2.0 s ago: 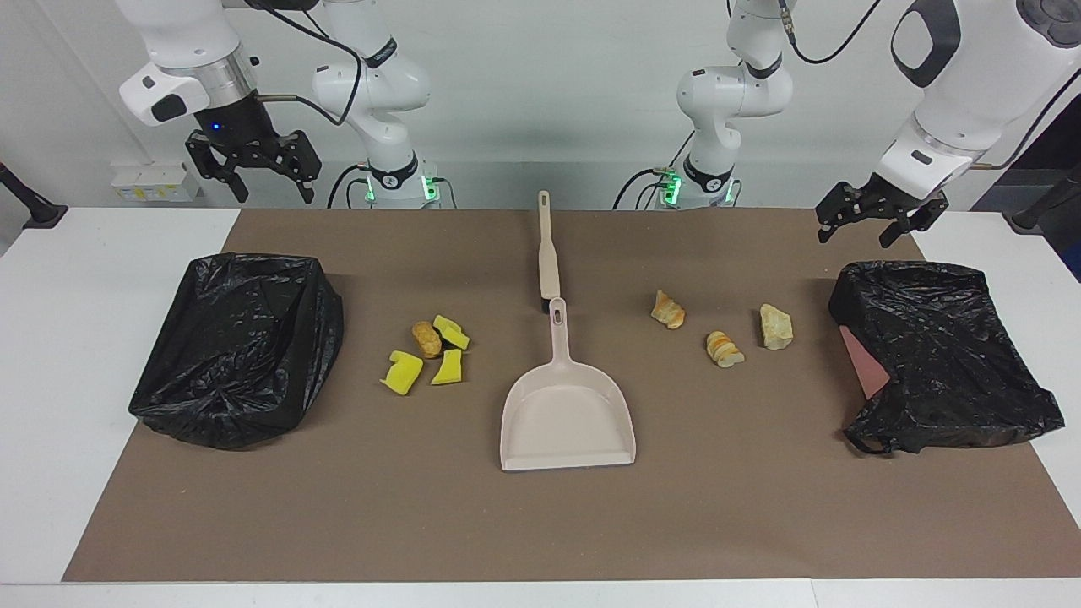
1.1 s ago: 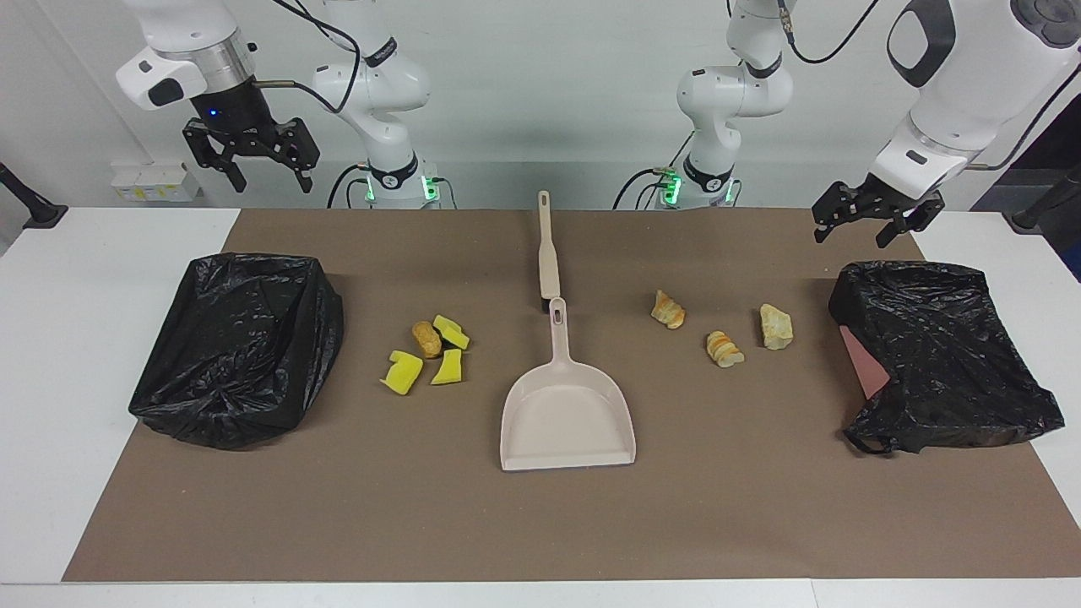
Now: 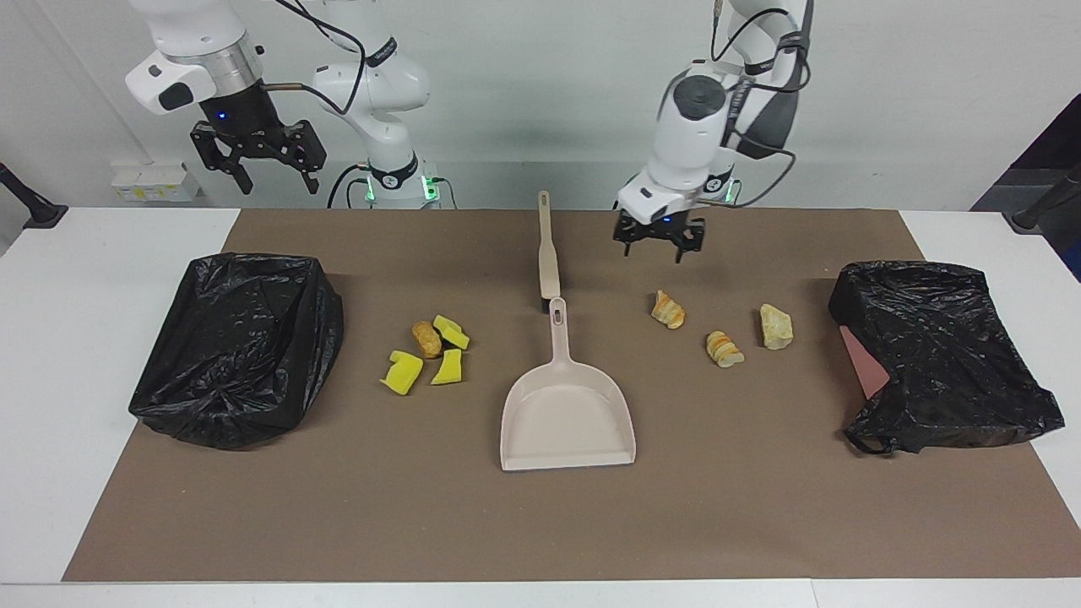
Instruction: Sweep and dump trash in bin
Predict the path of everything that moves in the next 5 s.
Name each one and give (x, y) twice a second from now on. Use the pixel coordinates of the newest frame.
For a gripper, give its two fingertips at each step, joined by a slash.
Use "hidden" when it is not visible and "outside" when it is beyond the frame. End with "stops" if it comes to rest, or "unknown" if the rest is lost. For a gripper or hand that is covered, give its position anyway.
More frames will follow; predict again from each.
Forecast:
beige dustpan: (566, 400) (566, 400) (566, 400) (566, 400) (566, 400) (566, 400) (566, 400) (566, 400) (566, 398) (565, 388) (557, 360)
beige hand brush: (547, 253) (547, 253) (547, 253) (549, 253) (589, 252) (662, 267) (743, 284) (807, 293) (796, 303) (745, 308) (715, 311)
striped croissant: (725, 350) (725, 350) (725, 350) (725, 350) (725, 350) (725, 350) (725, 350) (725, 350) (720, 350) (695, 353) (681, 355)
pale pastry piece: (775, 326) (775, 326) (775, 326) (775, 326) (775, 326) (775, 326) (775, 326) (775, 326) (766, 325) (718, 323) (690, 321)
robot's left gripper: (628, 254)/(675, 260) (553, 236)/(595, 242) (525, 235)/(564, 240) (538, 239)/(556, 240) (579, 233)/(590, 232) (642, 240)/(654, 237) (717, 267)/(728, 262) (793, 275)/(804, 272) (783, 286)/(795, 286) (731, 288)/(742, 290) (711, 286)/(722, 288)
robot's right gripper: (250, 190)/(312, 190) (250, 190)/(312, 190) (250, 190)/(311, 190) (249, 190)/(310, 191) (249, 191)/(311, 191) (341, 225)/(401, 223) (485, 315)/(536, 315) (528, 332)/(575, 332) (537, 335)/(563, 334) (529, 338)/(545, 333) (485, 311)/(494, 299)

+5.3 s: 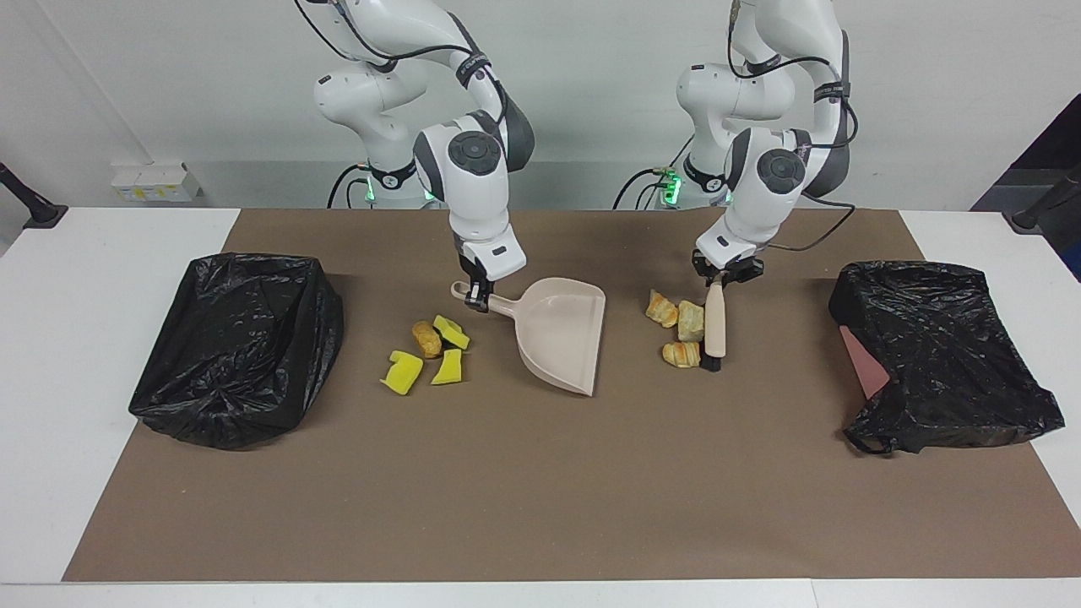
beige dustpan: (547, 333) (561, 320) (561, 319) (561, 319) (528, 314) (488, 309) (364, 297) (221, 283) (171, 271) (155, 266) (144, 247)
beige hand brush: (714, 311) (675, 301) (613, 283) (613, 281) (628, 277) (632, 269) (611, 260) (584, 252) stops
small croissant piece: (662, 309) (624, 302) (571, 292) (568, 293) (538, 288) (500, 282) (380, 270) (244, 258) (216, 256) (244, 278) (253, 289)
striped croissant: (681, 355) (649, 350) (589, 343) (577, 348) (537, 346) (490, 343) (358, 333) (209, 320) (180, 311) (194, 313) (221, 317)
pale pastry piece: (689, 321) (651, 314) (590, 311) (580, 316) (548, 312) (506, 308) (380, 297) (239, 285) (237, 287) (269, 304) (269, 304)
robot's left gripper: (709, 285)/(721, 287) (671, 278)/(682, 279) (593, 256)/(603, 257) (598, 256)/(609, 257) (659, 264)/(670, 262) (628, 247)/(639, 245) (578, 235)/(588, 234) (567, 240)/(588, 237) (598, 267)/(638, 263) (667, 280)/(713, 277) (757, 281)/(806, 279)
robot's right gripper: (482, 311)/(486, 298) (503, 305)/(506, 293) (501, 302)/(504, 290) (501, 302)/(503, 290) (497, 299)/(500, 287) (427, 282)/(434, 269) (272, 274)/(283, 260) (128, 237)/(142, 225) (73, 226)/(83, 213) (66, 229)/(72, 213) (59, 215)/(64, 198)

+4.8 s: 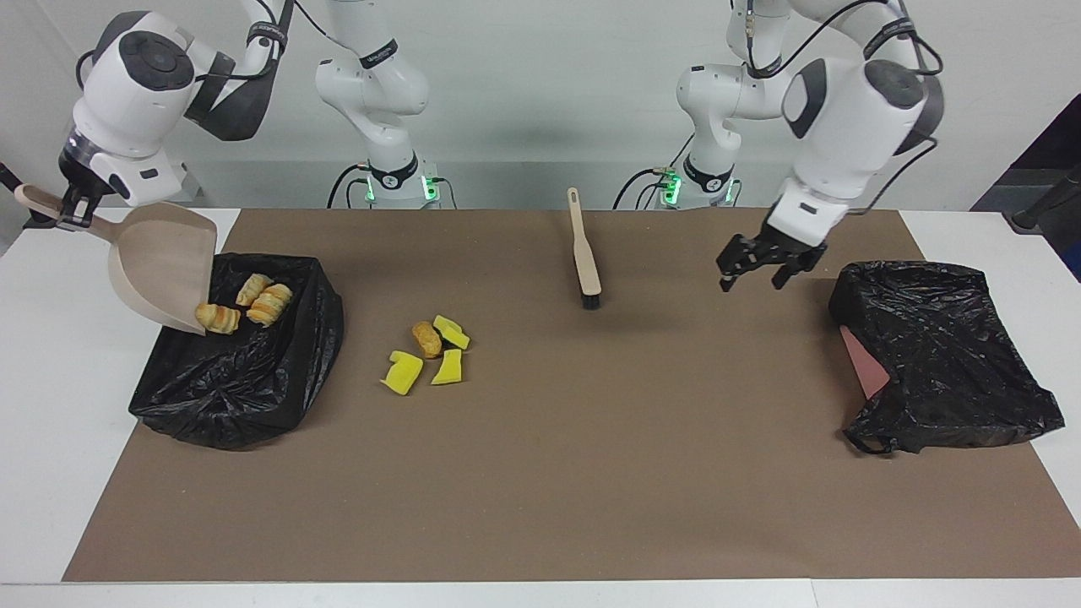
beige dustpan: (145, 260) (205, 227) (345, 239) (455, 302) (528, 365) (590, 418) (600, 424) stops
robot's left gripper: (728, 287)/(777, 285) (815, 261)/(869, 262) (813, 257)/(868, 258) (813, 248)/(869, 249) (811, 251)/(867, 252) (812, 251)/(868, 252) (812, 252)/(868, 253) (780, 272)/(837, 278) (697, 312)/(751, 322) (611, 336)/(662, 342) (567, 350)/(614, 354)
robot's right gripper: (62, 225)/(67, 209) (90, 154)/(99, 140) (275, 168)/(290, 160) (411, 227)/(429, 225) (512, 293)/(530, 291) (572, 346)/(588, 346) (560, 348)/(596, 346) (546, 269)/(594, 263) (556, 225)/(597, 216) (551, 228)/(588, 220) (558, 232)/(586, 225)

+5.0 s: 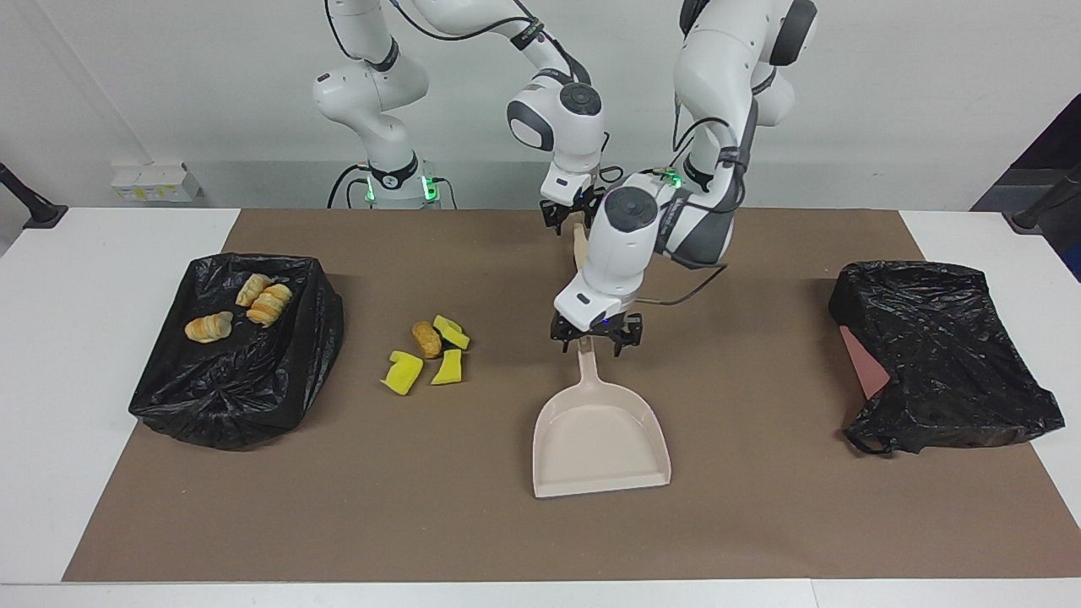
beige dustpan: (600, 424) (600, 424) (606, 421) (624, 405) (620, 374) (592, 339) (567, 326) (566, 330) (568, 342) (592, 353) (644, 346)
beige hand brush: (583, 252) (581, 252) (543, 254) (464, 272) (378, 306) (396, 319) (447, 311) (513, 291) (508, 267) (489, 237) (517, 229)
brown bread nugget: (427, 339) (427, 339) (427, 339) (427, 339) (427, 339) (431, 337) (473, 323) (552, 308) (550, 315) (575, 325) (626, 311)
yellow-green sponge piece: (402, 372) (402, 372) (402, 372) (402, 372) (402, 372) (421, 369) (473, 355) (541, 338) (543, 352) (571, 363) (629, 356)
yellow-green sponge piece: (448, 367) (448, 367) (448, 367) (448, 367) (448, 367) (449, 367) (496, 355) (556, 355) (564, 369) (593, 382) (651, 376)
yellow-green sponge piece: (451, 331) (451, 331) (451, 331) (451, 331) (451, 331) (452, 330) (494, 318) (576, 328) (579, 342) (607, 352) (663, 343)
robot's left gripper: (567, 350)/(615, 353) (577, 364)/(598, 364) (595, 352)/(612, 353) (656, 338)/(672, 344) (670, 323)/(682, 334) (649, 299)/(655, 312) (617, 293)/(622, 305) (611, 300)/(616, 312) (620, 313)/(626, 325) (649, 325)/(656, 338) (707, 309)/(715, 323)
robot's right gripper: (557, 232)/(586, 225) (567, 232)/(577, 229) (533, 228)/(544, 226) (443, 240)/(456, 241) (355, 271)/(369, 272) (385, 287)/(397, 287) (433, 281)/(445, 279) (498, 263)/(509, 260) (488, 234)/(500, 230) (473, 205)/(485, 204) (505, 199)/(516, 198)

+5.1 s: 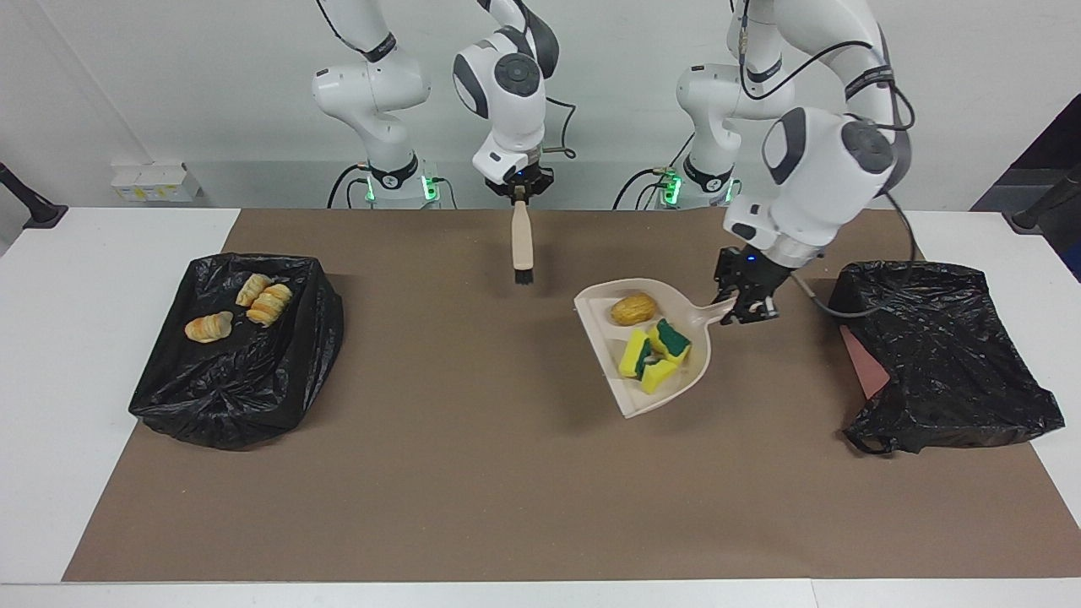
beige dustpan: (652, 345) (752, 336) (869, 311) (950, 303) (997, 313) (1011, 318) (1036, 303) (1039, 290) (1044, 274) (1000, 285) (910, 307)
beige hand brush: (522, 228) (540, 241) stops
brown bread nugget: (633, 309) (727, 301) (840, 279) (919, 271) (953, 284) (929, 295) (898, 296) stops
yellow-green sponge piece: (637, 355) (737, 346) (857, 322) (935, 313) (966, 328) (952, 343) (936, 348) stops
yellow-green sponge piece: (659, 375) (757, 370) (877, 344) (960, 333) (998, 346) (983, 354) (967, 354) stops
yellow-green sponge piece: (671, 341) (767, 334) (885, 311) (968, 299) (1010, 310) (1005, 318) (998, 316) (983, 322) (957, 324) (937, 319) (937, 319)
robot's left gripper: (718, 308)/(726, 322) (818, 301)/(828, 317) (929, 281)/(941, 295) (1027, 259)/(1041, 273) outside outside outside outside outside (1079, 198)/outside (955, 234)/(974, 245)
robot's right gripper: (512, 201)/(524, 201) (532, 218)/(542, 218) (525, 220)/(546, 219) (514, 230)/(555, 227) (465, 263)/(511, 266) (391, 266)/(443, 272) (274, 233)/(334, 238) (241, 197)/(305, 200) (221, 194)/(282, 199) stops

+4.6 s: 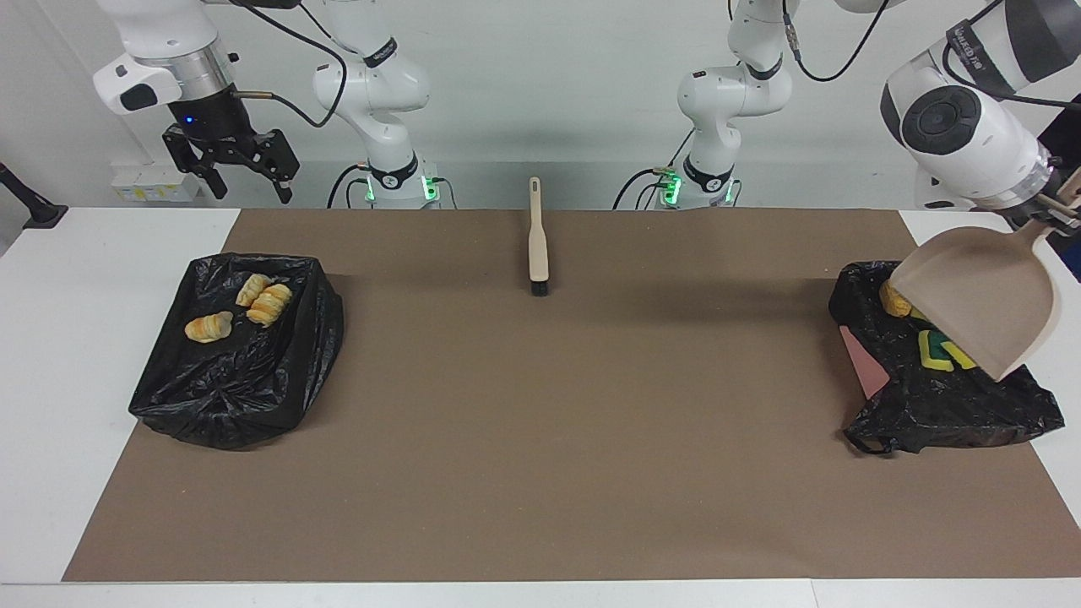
beige dustpan: (985, 291) (883, 313) (778, 322) (683, 318) (622, 335) (585, 370) (557, 387) (544, 387) stops
robot's left gripper: (1047, 210)/(1067, 221) (927, 240)/(946, 250) (806, 249)/(825, 255) (713, 241)/(730, 248) (636, 258)/(653, 263) (585, 310)/(601, 313) (551, 326)/(567, 328) (539, 323)/(568, 326) (612, 324)/(660, 319) (720, 320)/(771, 318) (817, 291)/(872, 294)

